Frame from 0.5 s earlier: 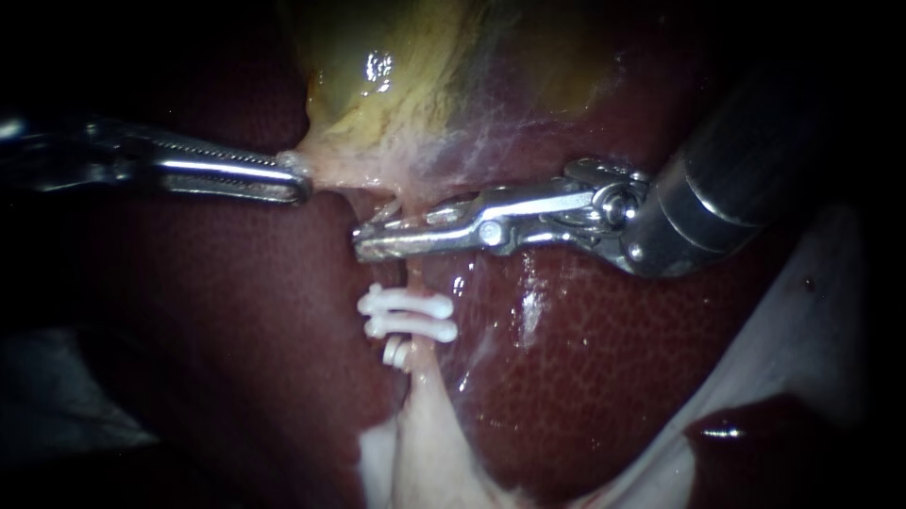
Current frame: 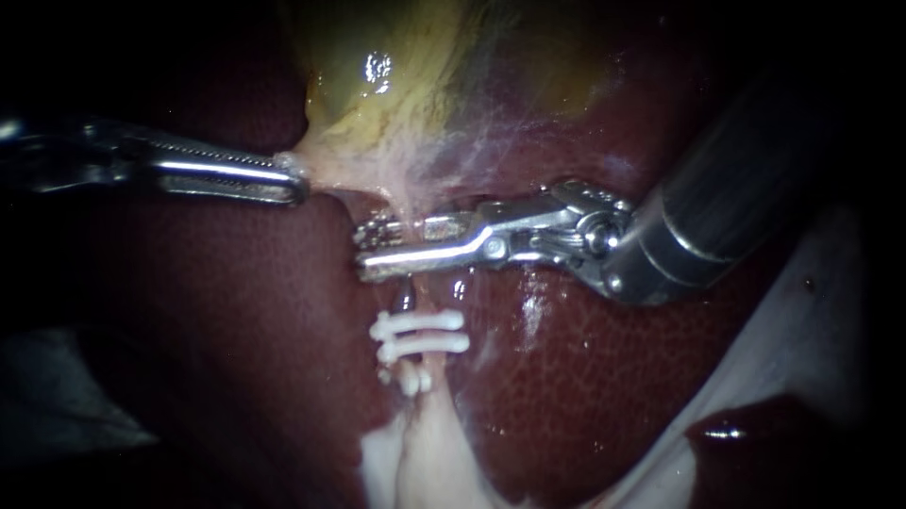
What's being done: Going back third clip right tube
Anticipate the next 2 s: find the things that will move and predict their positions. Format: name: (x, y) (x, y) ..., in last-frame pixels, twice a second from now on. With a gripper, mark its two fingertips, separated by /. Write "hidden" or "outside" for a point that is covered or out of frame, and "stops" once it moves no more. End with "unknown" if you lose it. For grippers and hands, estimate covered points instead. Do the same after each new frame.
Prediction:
white surgical clip: (402, 250) (408, 257) (406, 264) (411, 266) (426, 270)
left gripper: (300, 165)/(306, 191) (299, 165)/(304, 191) (295, 167)/(300, 193) (303, 169)/(307, 195) (323, 173)/(327, 199)
right gripper: (358, 233)/(360, 267) (371, 236)/(367, 276) (466, 225)/(464, 293) (536, 223)/(535, 307) (554, 236)/(555, 323)

